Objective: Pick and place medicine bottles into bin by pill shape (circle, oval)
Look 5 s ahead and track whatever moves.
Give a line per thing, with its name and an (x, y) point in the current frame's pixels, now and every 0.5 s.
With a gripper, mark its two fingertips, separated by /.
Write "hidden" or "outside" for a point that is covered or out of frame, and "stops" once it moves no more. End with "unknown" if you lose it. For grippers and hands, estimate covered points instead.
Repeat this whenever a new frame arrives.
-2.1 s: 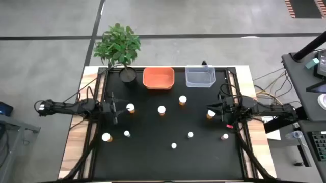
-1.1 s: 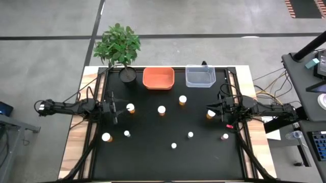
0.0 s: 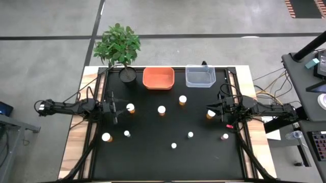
left gripper: (128, 101)/(127, 109) (128, 101)/(127, 109) (128, 101)/(127, 109) (127, 100)/(126, 108) (124, 97)/(122, 104) (125, 95)/(123, 102) (132, 96)/(129, 104) (139, 97)/(135, 105) (161, 110)/(159, 118) (158, 114)/(154, 124) (163, 110)/(161, 121)
right gripper: (206, 106)/(206, 108) (206, 106)/(206, 108) (206, 106)/(206, 108) (206, 105)/(207, 107) (207, 101)/(208, 104) (210, 98)/(210, 100) (215, 93)/(215, 95) (221, 87)/(220, 90) stops

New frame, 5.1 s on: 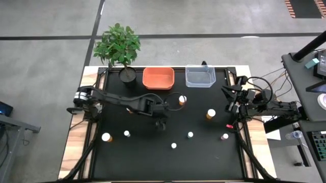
amber bottle with white cap: hidden hidden (161, 111) (161, 111) (161, 111) hidden hidden hidden hidden hidden (149, 77)
left gripper: (164, 109)/(162, 121) (163, 107)/(162, 118) (162, 105)/(162, 116) (162, 107)/(162, 115) (162, 103)/(162, 110) (158, 81)/(159, 87) (150, 72)/(152, 78) (148, 74)/(151, 79) (148, 74)/(151, 79) (148, 73)/(151, 80) (147, 72)/(152, 82)

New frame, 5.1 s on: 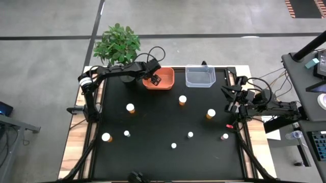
left gripper: (147, 72)/(152, 82) (148, 76)/(152, 88) (153, 94)/(153, 109) (155, 104)/(153, 119) (153, 103)/(152, 119) (151, 102)/(151, 118) (147, 98)/(147, 113) (143, 95)/(143, 109) stops
right gripper: (222, 86)/(221, 89) (222, 86)/(221, 89) (216, 87)/(215, 90) (208, 92)/(208, 95) (202, 98)/(204, 103) (197, 104)/(200, 111) (195, 101)/(198, 108) (194, 101)/(197, 108) (193, 120)/(197, 128) (188, 129)/(193, 137) (188, 130)/(193, 137)

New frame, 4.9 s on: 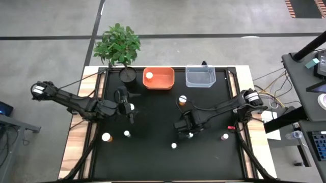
small clear bottle with white cap: (190, 135) hidden hidden hidden (191, 104) (202, 72) (199, 72) (197, 72) (196, 72) (196, 72) hidden
right gripper: (188, 129)/(193, 137) (188, 132)/(192, 138) (189, 133)/(192, 137) (190, 119)/(191, 124) (191, 102)/(191, 107) (204, 70)/(201, 74) (201, 70)/(198, 74) (199, 70)/(195, 74) (199, 70)/(194, 74) (201, 68)/(194, 75) (202, 71)/(197, 80)

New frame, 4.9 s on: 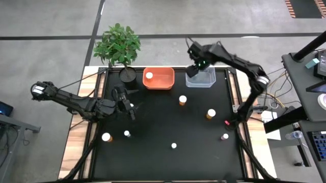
left gripper: (140, 90)/(142, 104) (142, 94)/(145, 108) (146, 102)/(148, 114) (144, 104)/(145, 116) (137, 103)/(137, 115) (132, 102)/(130, 114) (132, 104)/(130, 113) (132, 105)/(131, 112) (142, 103)/(141, 110) (157, 99)/(157, 106) (168, 88)/(169, 94)
right gripper: (205, 67)/(199, 75) (190, 87)/(189, 97) (185, 98)/(185, 106) (187, 100)/(186, 108) (187, 100)/(186, 108) (187, 101)/(186, 108) (187, 101)/(186, 108) (187, 101)/(186, 108) (188, 99)/(187, 107) (191, 97)/(191, 105) (198, 96)/(199, 105)

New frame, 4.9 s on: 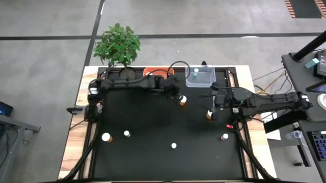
left gripper: (169, 90)/(170, 97) (166, 79)/(168, 85) (163, 73)/(166, 79) (163, 72)/(165, 78) (162, 71)/(167, 80) (162, 72)/(166, 82) (164, 97)/(164, 110) (154, 116)/(149, 130) (149, 110)/(148, 124) (147, 102)/(150, 113) (147, 103)/(150, 114)
right gripper: (198, 97)/(198, 105) (202, 96)/(202, 105) (202, 96)/(202, 105) (202, 96)/(202, 105) (202, 96)/(202, 105) (202, 96)/(202, 105) (202, 96)/(202, 105) (199, 97)/(199, 106) (194, 106)/(194, 113) (188, 123)/(189, 130) (174, 134)/(178, 144)

